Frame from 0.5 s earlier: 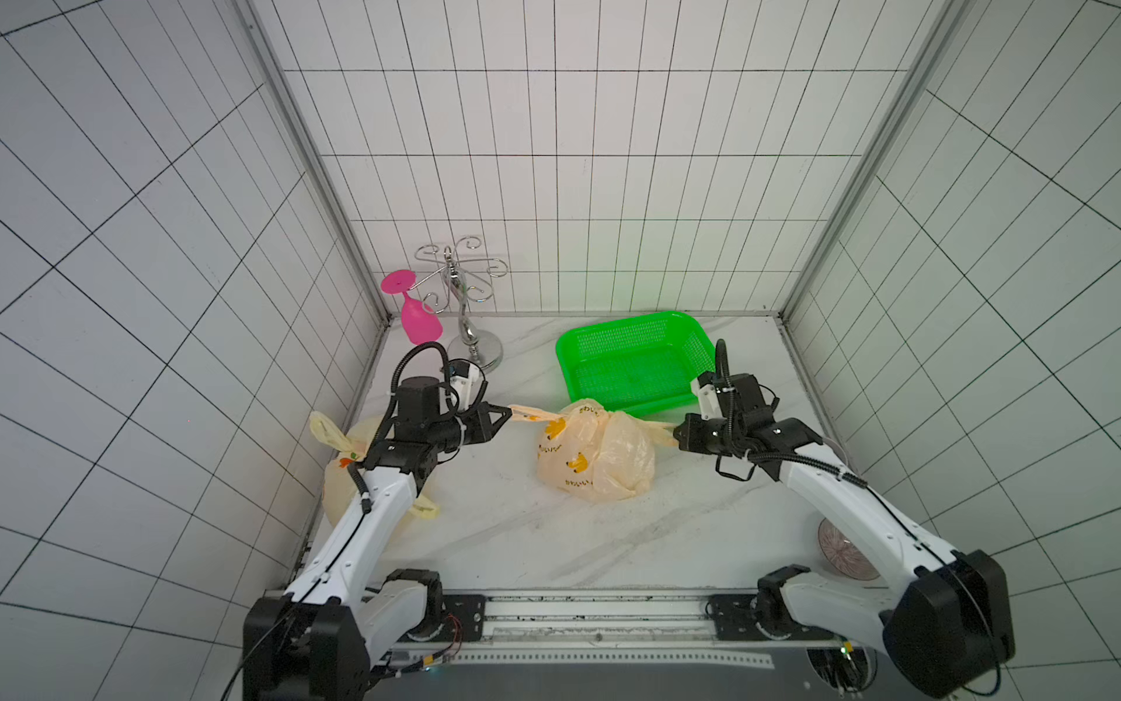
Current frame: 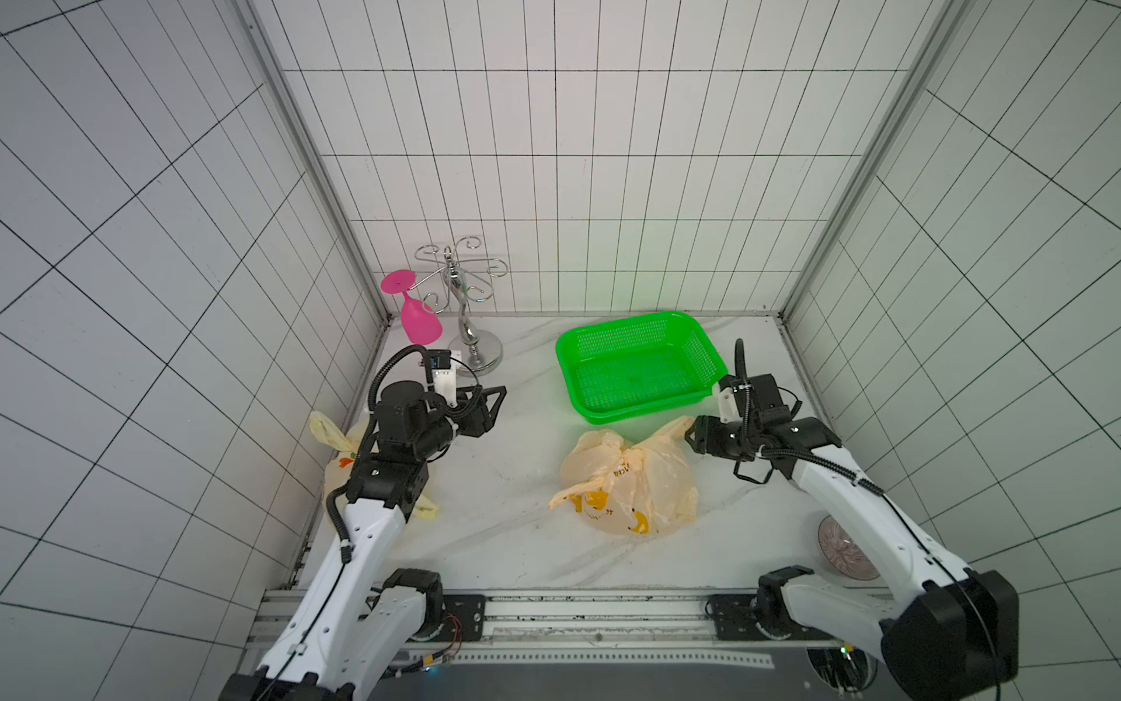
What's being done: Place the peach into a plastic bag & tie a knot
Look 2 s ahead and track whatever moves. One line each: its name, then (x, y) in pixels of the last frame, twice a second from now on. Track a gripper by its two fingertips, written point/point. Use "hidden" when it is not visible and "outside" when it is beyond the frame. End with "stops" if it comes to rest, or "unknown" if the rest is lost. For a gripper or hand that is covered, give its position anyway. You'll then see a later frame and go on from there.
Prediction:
robot's left gripper: (483, 388)/(504, 390) (461, 371)/(488, 370) (409, 413)/(441, 402) (423, 411)/(464, 404) (438, 393)/(479, 391)
robot's right gripper: (686, 437)/(709, 441) (724, 404)/(757, 414) (730, 396)/(776, 406) (719, 409)/(762, 416) (725, 415)/(767, 423)

